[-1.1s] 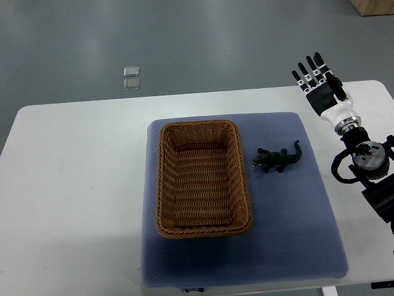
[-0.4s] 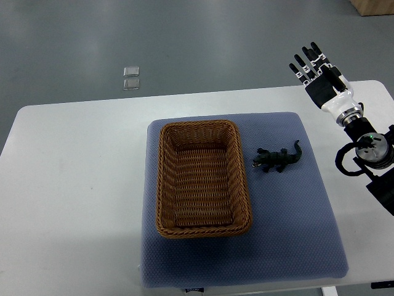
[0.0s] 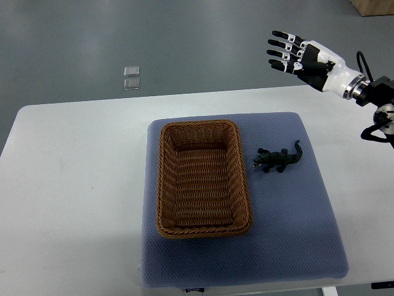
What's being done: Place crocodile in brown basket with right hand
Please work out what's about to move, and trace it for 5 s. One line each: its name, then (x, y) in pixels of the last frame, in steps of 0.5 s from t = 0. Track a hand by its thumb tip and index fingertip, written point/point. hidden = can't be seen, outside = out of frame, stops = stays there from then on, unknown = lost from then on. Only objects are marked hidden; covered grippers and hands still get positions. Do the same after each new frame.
dark green toy crocodile: (278, 158) (278, 158) (278, 158) (278, 158) (278, 158) (276, 157) (274, 142) (257, 125) (211, 132) (189, 152) (191, 169)
right robot hand: (330, 65)/(274, 33) (279, 131)/(257, 98) (295, 155)/(261, 128) (291, 168)/(262, 139) (290, 172)/(264, 144) (289, 169)/(268, 147) (288, 152)/(272, 135) (274, 134)/(256, 116) (230, 141)/(209, 121) (208, 160)/(187, 140) (210, 175)/(187, 155)

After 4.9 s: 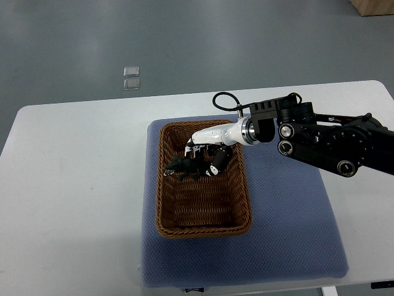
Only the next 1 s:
dark green toy crocodile: (189, 166) (198, 176) (199, 176)
right robot hand: (207, 174)/(187, 155) (219, 178)/(187, 154) (215, 130)/(191, 92)

